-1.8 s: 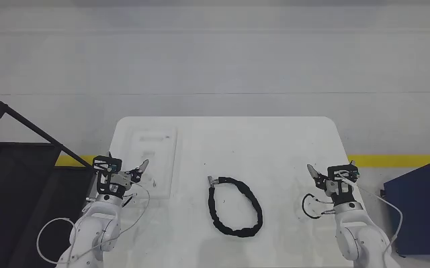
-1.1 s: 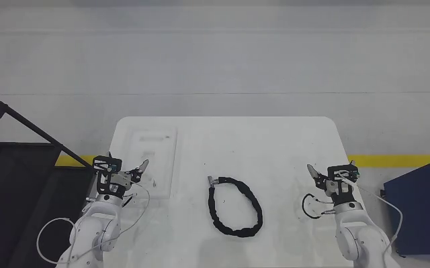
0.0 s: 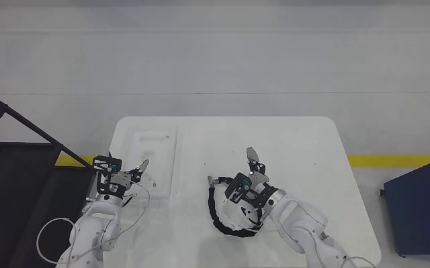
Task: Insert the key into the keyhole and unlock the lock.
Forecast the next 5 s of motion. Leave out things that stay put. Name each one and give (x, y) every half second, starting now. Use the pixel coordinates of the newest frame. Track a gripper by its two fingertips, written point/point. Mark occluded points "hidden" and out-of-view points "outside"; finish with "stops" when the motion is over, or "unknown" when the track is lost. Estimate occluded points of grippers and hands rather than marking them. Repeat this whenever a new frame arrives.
robot's left gripper: (109, 155)/(150, 162) (109, 155)/(150, 162) (109, 155)/(150, 162) (109, 155)/(150, 162) (109, 155)/(150, 162) (134, 155)/(170, 177) (136, 175)/(170, 192) (141, 189)/(173, 204) (140, 183)/(173, 192) (148, 184)/(165, 188) (149, 183)/(163, 186)
robot's right gripper: (222, 185)/(247, 150) (221, 186)/(247, 150) (203, 216)/(218, 173) (217, 205)/(216, 165) stops

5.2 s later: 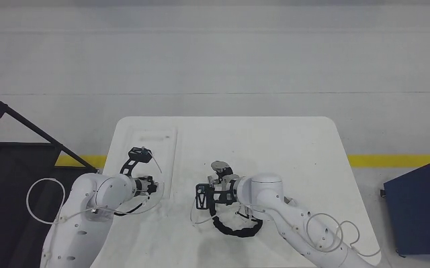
small silver key: (155, 183) (151, 181) (146, 175) (150, 171) (177, 177) (179, 180) (179, 184) (180, 188) stops
robot's left gripper: (151, 184)/(160, 186) (150, 185)/(150, 185) (133, 165)/(133, 165) (147, 173)/(147, 173) (173, 178)/(173, 178) (174, 182)/(174, 182) (175, 190)/(175, 190) stops
robot's right gripper: (217, 205)/(216, 165) (217, 205)/(216, 165) (217, 205)/(216, 165) (217, 205)/(216, 165) (217, 205)/(216, 165) (217, 205)/(216, 165) (218, 204)/(217, 164) (227, 194)/(220, 156) (224, 199)/(218, 169) (230, 192)/(227, 173) (228, 192)/(226, 175)

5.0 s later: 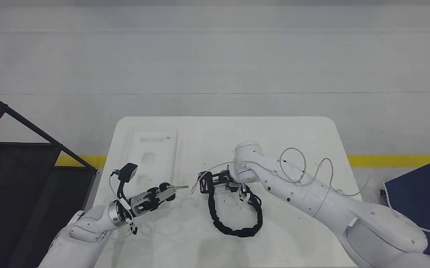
black chain lock with silver cylinder: (234, 206) (234, 206) (235, 206) (236, 205) (237, 206) (238, 207) (241, 203) (244, 199) (246, 198) stops
robot's right gripper: (228, 192)/(226, 175) (226, 187)/(225, 178) (223, 177)/(223, 176) (227, 176)/(227, 175) (221, 181)/(221, 180) (214, 191)/(213, 190) (239, 178)/(238, 177) (240, 172)/(240, 172) (246, 183)/(239, 156) (216, 227)/(212, 185) (218, 226)/(214, 185)

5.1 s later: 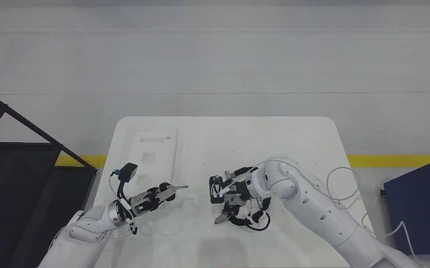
black chain lock with silver cylinder: (247, 196) (247, 196) (247, 196) (247, 196) (247, 196) (246, 196) (245, 196) (244, 196) (238, 202) (236, 206) (236, 206)
robot's right gripper: (217, 226)/(213, 185) (204, 204)/(221, 181) (211, 209)/(236, 192) (217, 201)/(235, 191) (221, 194)/(234, 187) (220, 196)/(233, 188) (224, 191)/(224, 191) (221, 188)/(221, 187) (211, 195)/(211, 194) (211, 213)/(217, 204) (204, 230)/(223, 205)

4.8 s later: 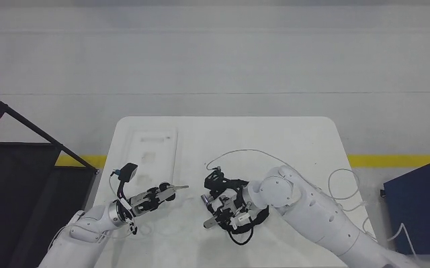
black chain lock with silver cylinder: (236, 206) (236, 206) (236, 206) (236, 206) (236, 206) (236, 207) (230, 220) (214, 227) (226, 211) (225, 205) (222, 203)
robot's right gripper: (205, 229)/(222, 206) (203, 231)/(222, 207) (199, 228)/(222, 206) (205, 231)/(221, 216) (206, 226)/(221, 214) (209, 215)/(211, 214) (216, 238)/(216, 237) (206, 236)/(205, 236) (223, 206)/(222, 206) (229, 198)/(228, 199) (222, 196)/(220, 197)

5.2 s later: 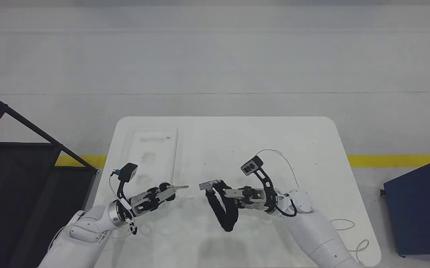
small silver key: (180, 188) (180, 188) (176, 185) (175, 183) (182, 188) (188, 190) (187, 194) (190, 194) (193, 194) stops
robot's left gripper: (175, 190)/(175, 190) (175, 190)/(175, 190) (176, 189)/(175, 189) (167, 185)/(167, 185) (182, 192)/(182, 191) (184, 191)/(184, 191) (183, 196)/(183, 195) (186, 194)/(186, 194) (190, 195)/(189, 194) stops

